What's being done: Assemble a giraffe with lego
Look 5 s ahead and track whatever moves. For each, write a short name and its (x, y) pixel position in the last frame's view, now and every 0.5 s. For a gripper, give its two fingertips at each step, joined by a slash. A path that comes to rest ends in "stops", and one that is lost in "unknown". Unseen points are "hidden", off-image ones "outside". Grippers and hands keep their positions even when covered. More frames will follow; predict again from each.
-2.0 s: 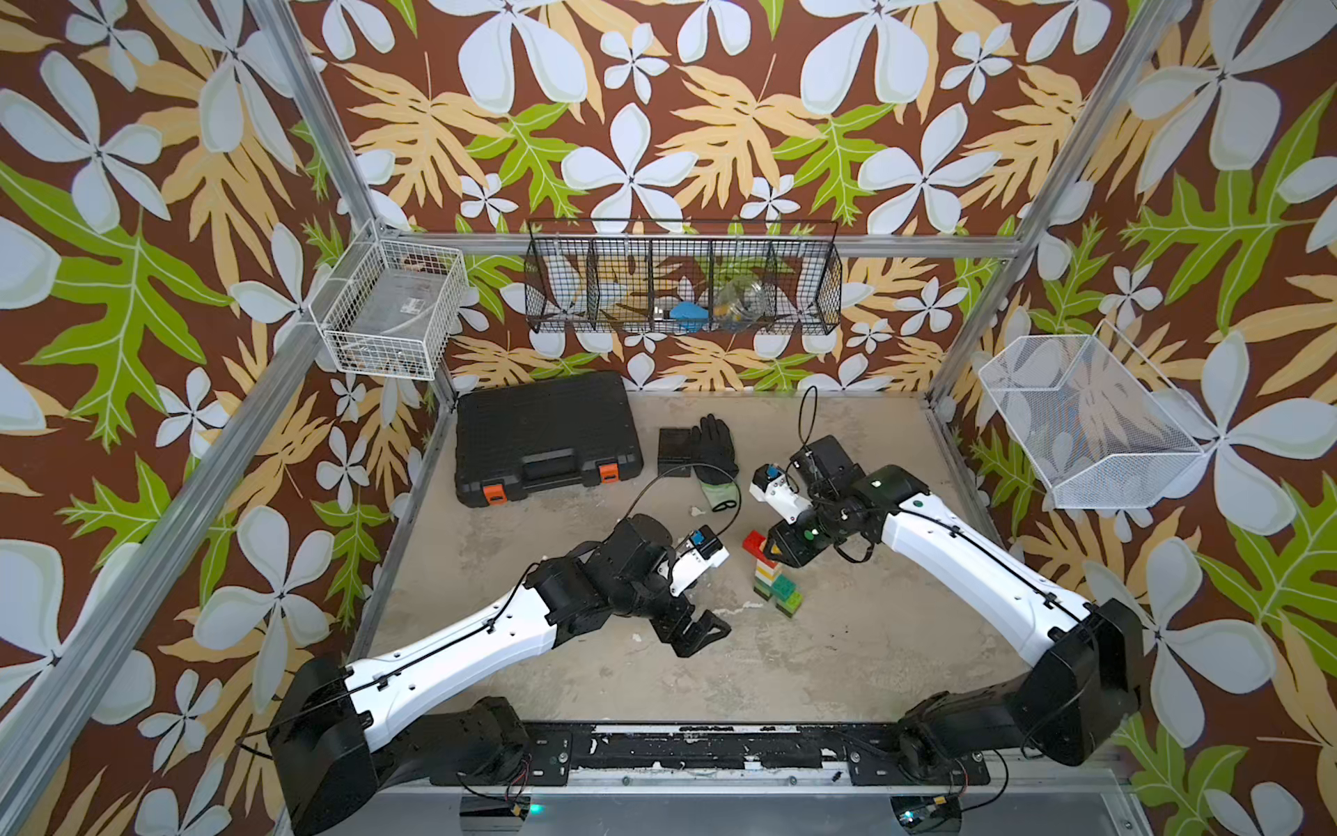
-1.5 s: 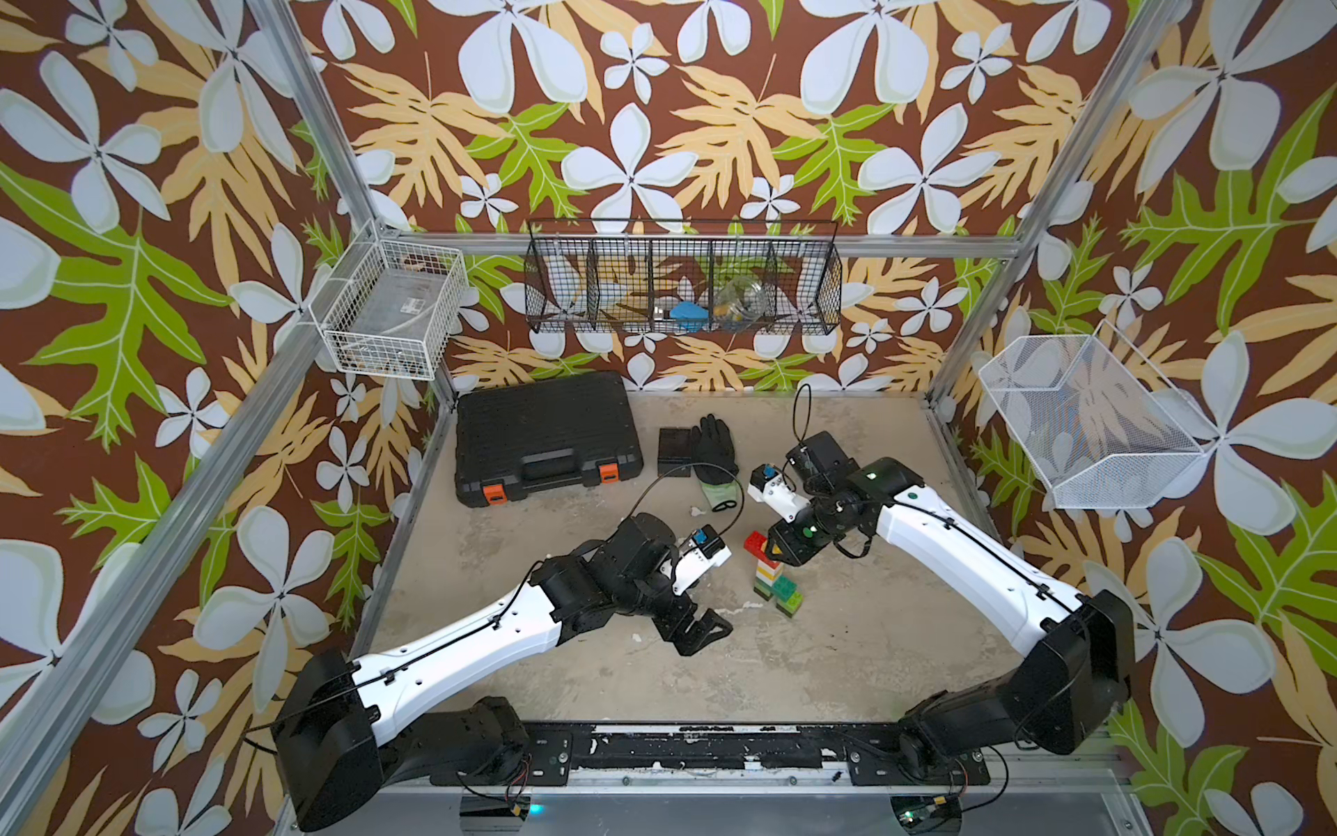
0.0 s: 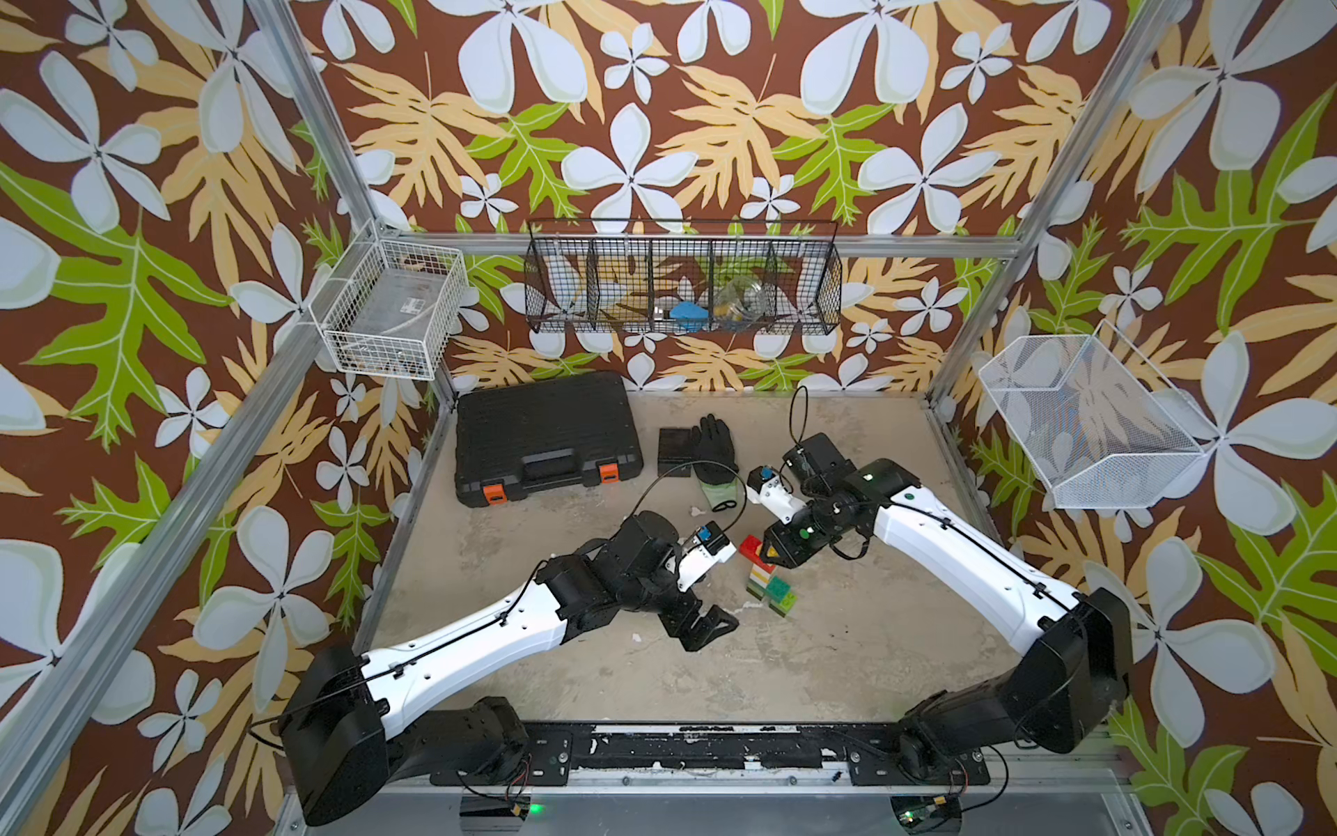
robot's left gripper: (705, 579)/(736, 626) (703, 579)/(734, 625) (697, 584)/(730, 628) (696, 584)/(729, 629) (695, 584)/(728, 629) (695, 585)/(727, 630) (696, 585)/(728, 630) (695, 586)/(727, 631) (693, 585)/(725, 630) (695, 576)/(733, 609) (712, 554)/(746, 578)
robot's right gripper: (763, 559)/(776, 550) (749, 550)/(761, 541) (756, 550)/(769, 540) (754, 553)/(767, 543) (751, 552)/(765, 543) (748, 552)/(761, 543) (750, 554)/(764, 544) (747, 554)/(761, 545) (746, 551)/(781, 530) (756, 572)/(802, 563) (776, 568)/(824, 573)

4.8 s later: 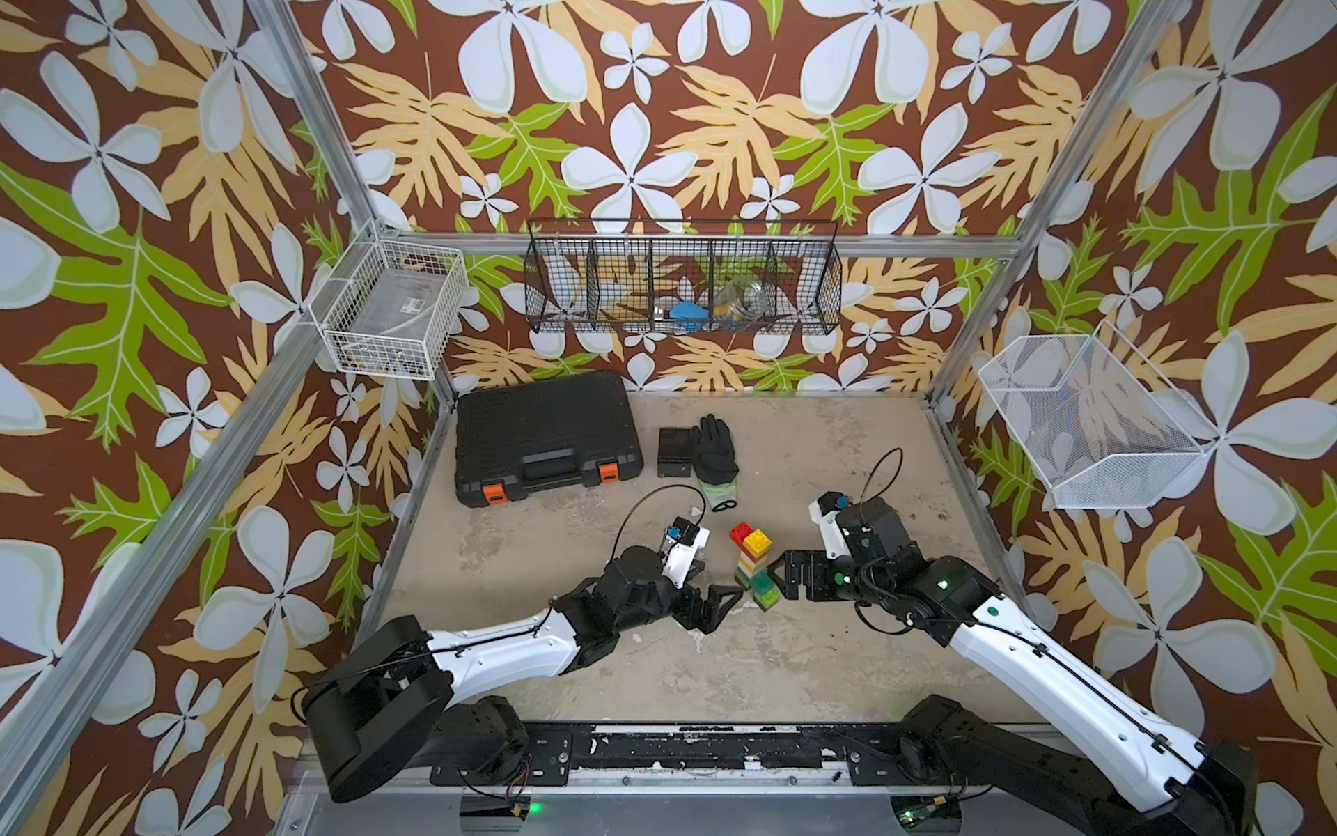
multicolored lego giraffe body: (754, 568) (754, 568) (754, 568) (754, 568) (754, 567) (749, 566) (710, 582) (666, 637) (654, 658) stops
small yellow lego brick: (756, 543) (756, 543) (756, 543) (756, 543) (750, 538) (743, 530) (733, 520) hidden hidden hidden hidden
robot's left gripper: (704, 565)/(740, 592) (722, 553)/(756, 579) (732, 548)/(766, 571) (744, 549)/(768, 565) (747, 553)/(763, 564) (739, 539)/(755, 549) (695, 560)/(713, 571) (652, 619)/(670, 631) (653, 635)/(669, 648) (645, 621)/(690, 654) (624, 619)/(671, 641)
robot's right gripper: (768, 570)/(816, 571) (780, 564)/(827, 573) (780, 562)/(827, 570) (791, 564)/(837, 572) (792, 566)/(836, 573) (794, 565)/(838, 572) (801, 539)/(846, 542) (803, 544)/(849, 542) (808, 554)/(853, 548) stops

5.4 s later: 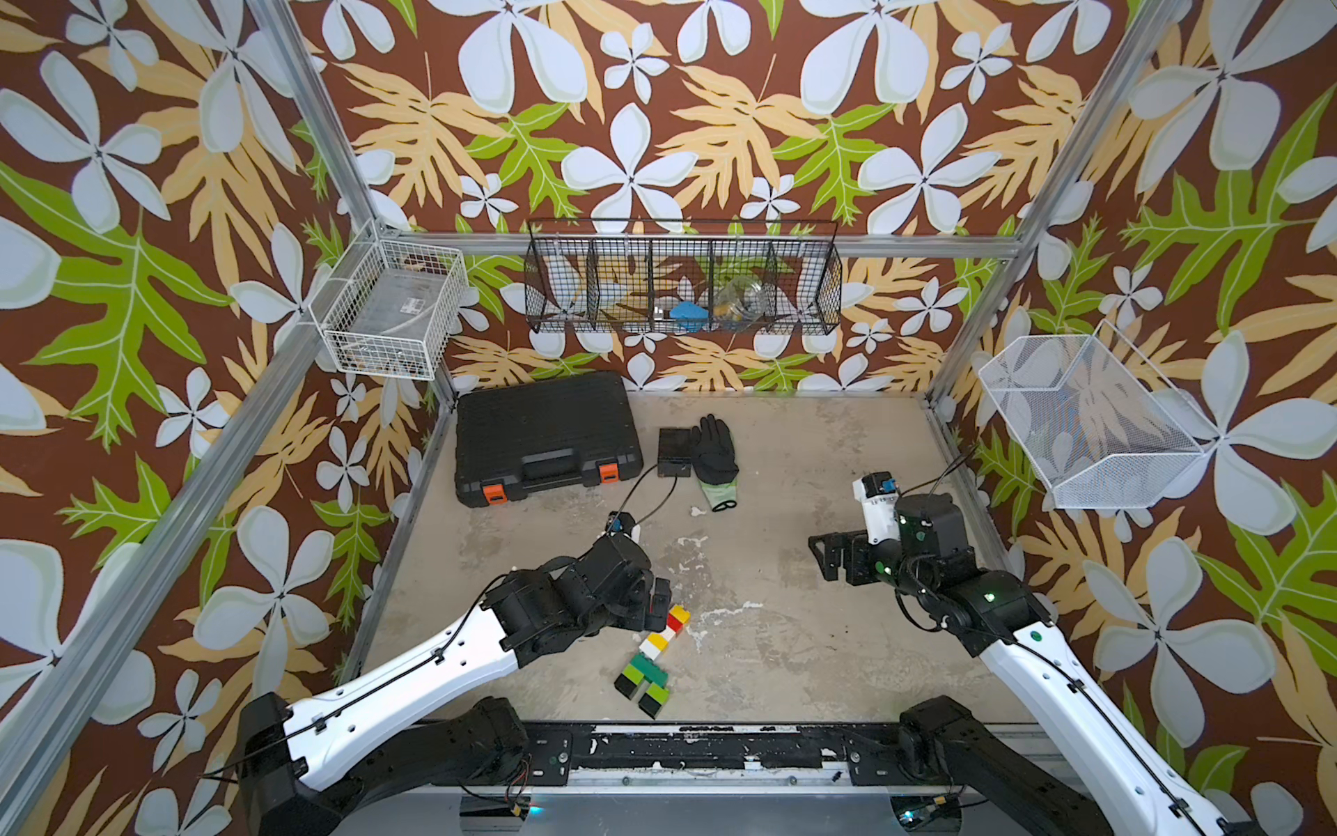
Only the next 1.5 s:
robot's left gripper: (611, 587)/(668, 596) (540, 524)/(598, 514) (500, 541)/(555, 532) (487, 524)/(540, 512)
robot's right gripper: (810, 541)/(861, 535) (860, 513)/(917, 517) (854, 537)/(907, 536) (843, 508)/(895, 506)

